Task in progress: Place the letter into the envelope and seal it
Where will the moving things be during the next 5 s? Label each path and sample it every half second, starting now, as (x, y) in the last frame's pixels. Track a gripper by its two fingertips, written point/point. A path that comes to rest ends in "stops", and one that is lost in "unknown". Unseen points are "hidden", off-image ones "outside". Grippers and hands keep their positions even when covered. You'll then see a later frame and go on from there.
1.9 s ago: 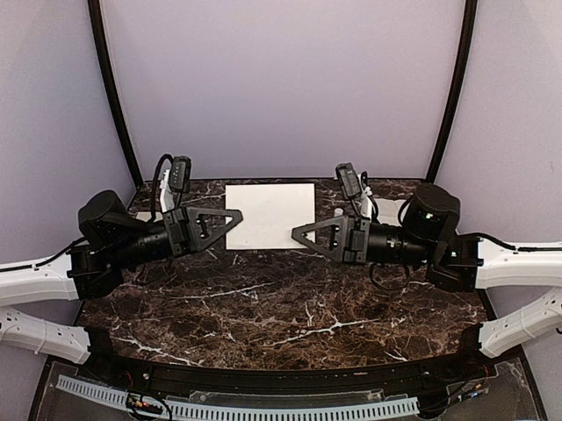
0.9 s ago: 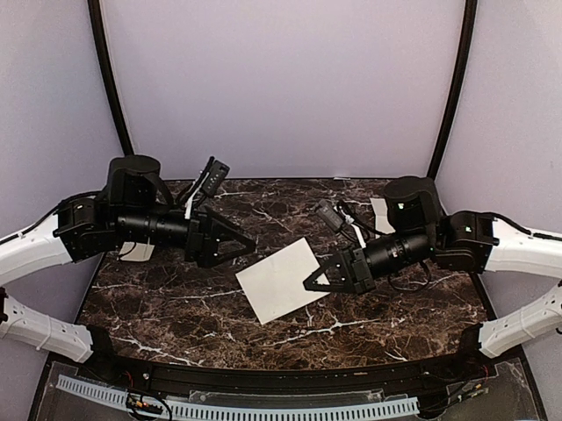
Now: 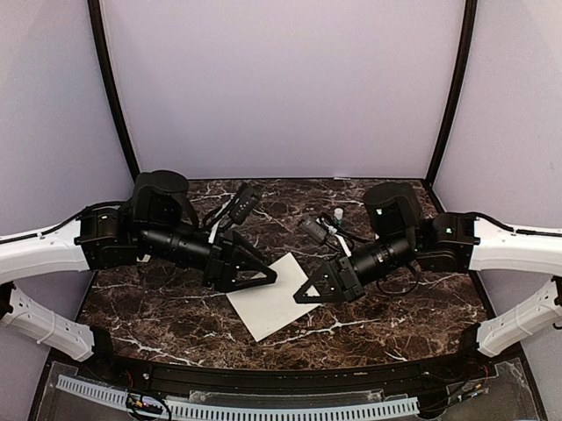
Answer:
folded white letter: (273, 296) (268, 274) (263, 251) (259, 231) (257, 226) (255, 220) (257, 219) (296, 215) (326, 216) (329, 221) (325, 227)
robot's left gripper: (270, 264)/(275, 278) (273, 275)/(274, 278) (273, 269)/(273, 270) (253, 205)/(253, 205) (246, 195)/(246, 195) (246, 194)/(246, 194) (248, 200)/(248, 200) (228, 220)/(244, 216) (164, 212)/(192, 208) (149, 215)/(179, 219) (148, 224)/(171, 231)
robot's right gripper: (296, 299)/(296, 299) (288, 295)/(288, 294) (289, 278)/(298, 269) (283, 248)/(292, 248) (266, 222)/(272, 225) (261, 213)/(264, 215) (257, 214)/(257, 214) (298, 205)/(299, 205) (330, 209)/(330, 209) (340, 215)/(340, 215) (327, 221)/(327, 221)

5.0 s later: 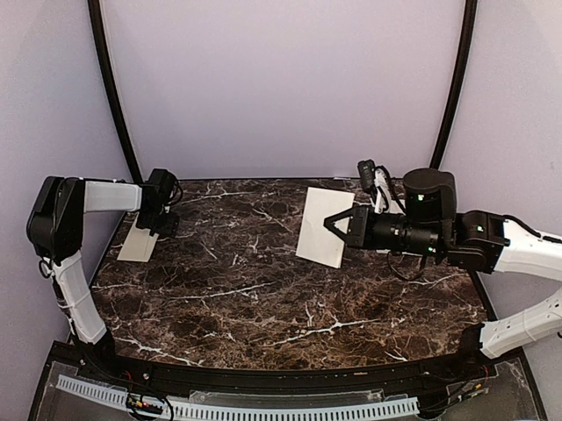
folded white letter: (325, 227) (323, 226) (321, 224) (319, 223) (320, 221) (338, 226) (353, 230) (368, 243) (361, 260) (342, 274) (313, 281)
cream envelope: (141, 238) (141, 238) (141, 238) (141, 239) (145, 243) (194, 274) (237, 299) (261, 300) (266, 299) stops
robot's left gripper: (148, 225)/(170, 231) (153, 222)/(166, 227) (155, 225)/(165, 229) (160, 226)/(160, 227) (160, 220)/(160, 220) (202, 254)/(203, 254) (258, 284)/(258, 284) (287, 288)/(304, 284) (278, 268)/(300, 263) (225, 273)/(246, 267) (222, 282)/(241, 280)
robot's right gripper: (326, 221)/(327, 221) (324, 220)/(325, 220) (322, 217)/(322, 218) (320, 216)/(321, 216) (321, 215)/(321, 215) (338, 220)/(339, 220) (354, 223)/(354, 223) (366, 242)/(366, 242) (370, 252)/(370, 252) (350, 263)/(350, 263) (309, 277)/(309, 277)

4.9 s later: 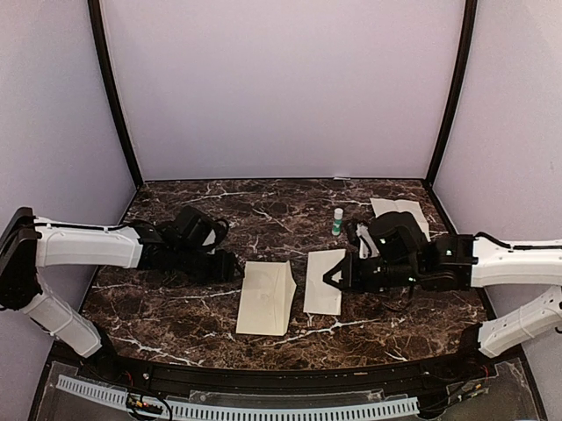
folded white letter: (324, 282) (287, 279) (296, 285) (297, 294) (295, 301) (290, 303) (287, 303) (286, 300) (280, 300) stops
robot's left gripper: (223, 277)/(243, 274) (224, 289)/(242, 287) (232, 292)/(247, 290) (233, 298)/(246, 296) (235, 303)/(244, 301) (238, 305)/(245, 303) (239, 305)/(246, 304) (240, 307)/(247, 305) (241, 307)/(247, 306) (242, 309)/(248, 307) (234, 307)/(245, 305)
robot's right gripper: (325, 277)/(325, 277) (286, 275)/(286, 275) (298, 282)/(298, 282) (300, 288)/(300, 288) (300, 297)/(300, 297) (295, 302)/(296, 302) (293, 303)/(293, 303) (292, 299)/(292, 299) (285, 300)/(285, 300) (279, 303)/(279, 303) (281, 296)/(294, 299)

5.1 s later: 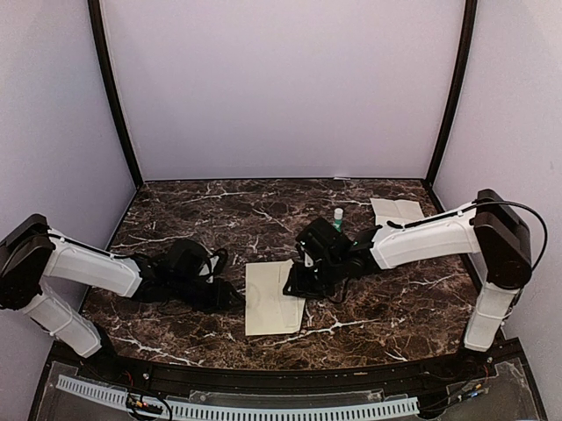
robot's left gripper: (234, 306)/(245, 303) (236, 307)/(246, 304) (239, 309)/(247, 307) (244, 307)/(250, 306) (248, 306)/(253, 305) (251, 305)/(256, 304) (239, 305)/(253, 303) (242, 316)/(256, 315) (247, 320)/(259, 318) (250, 322)/(260, 320) (251, 323)/(261, 322)
robot's right gripper: (284, 292)/(298, 294) (286, 299)/(299, 300) (290, 301)/(301, 302) (287, 300)/(297, 301) (283, 301)/(291, 302) (279, 304)/(288, 305) (286, 303)/(299, 304) (285, 312)/(301, 312) (285, 313)/(302, 312) (284, 314)/(297, 314) (274, 315)/(286, 314)

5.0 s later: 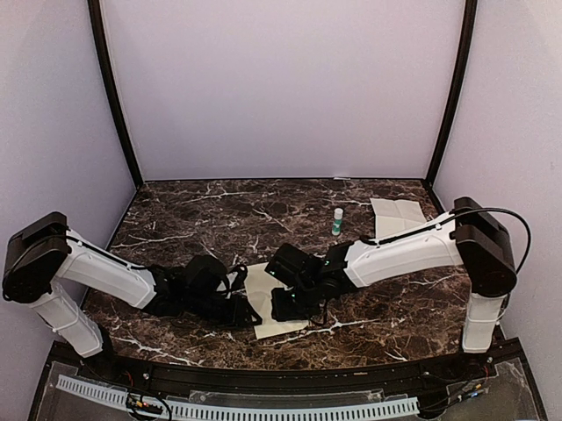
robot's left gripper: (251, 323)/(261, 322) (249, 322)/(258, 321) (249, 322)/(258, 321) (250, 322)/(260, 321) (252, 323)/(260, 321) (254, 323)/(261, 322) (249, 321)/(261, 319) (238, 310)/(252, 307) (248, 305)/(259, 303) (251, 305)/(261, 304) (253, 305)/(262, 304)
robot's right gripper: (274, 315)/(287, 314) (278, 310)/(294, 309) (281, 305)/(298, 305) (283, 310)/(297, 309) (281, 311)/(293, 310) (277, 313)/(289, 312) (277, 311)/(294, 309) (280, 294)/(297, 293) (279, 295)/(294, 293) (276, 296)/(288, 294) (275, 297)/(287, 295)

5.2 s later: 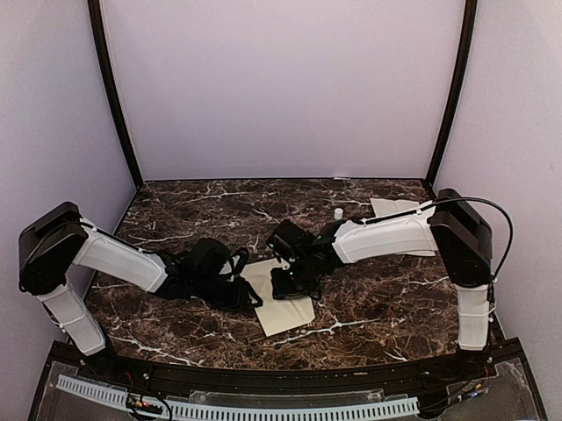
creased white paper sheet: (402, 227) (402, 227) (402, 227) (402, 227) (402, 227) (402, 227) (403, 227) (409, 228) (413, 231) (412, 251) (412, 258)
robot's left gripper: (254, 305)/(262, 303) (249, 300)/(263, 298) (210, 254)/(231, 249) (171, 214)/(191, 208) (151, 207)/(171, 200) (151, 208)/(171, 201) (150, 209)/(170, 202) (150, 210)/(169, 202) (150, 210)/(169, 202) (174, 213)/(189, 209) (185, 221)/(198, 216)
robot's right gripper: (274, 296)/(286, 295) (277, 292)/(293, 291) (306, 256)/(328, 258) (368, 234)/(394, 238) (365, 213)/(386, 213) (368, 214)/(385, 212) (373, 216)/(385, 213) (383, 213)/(384, 212) (387, 212)/(388, 211) (386, 184)/(386, 184) (380, 216)/(403, 219)

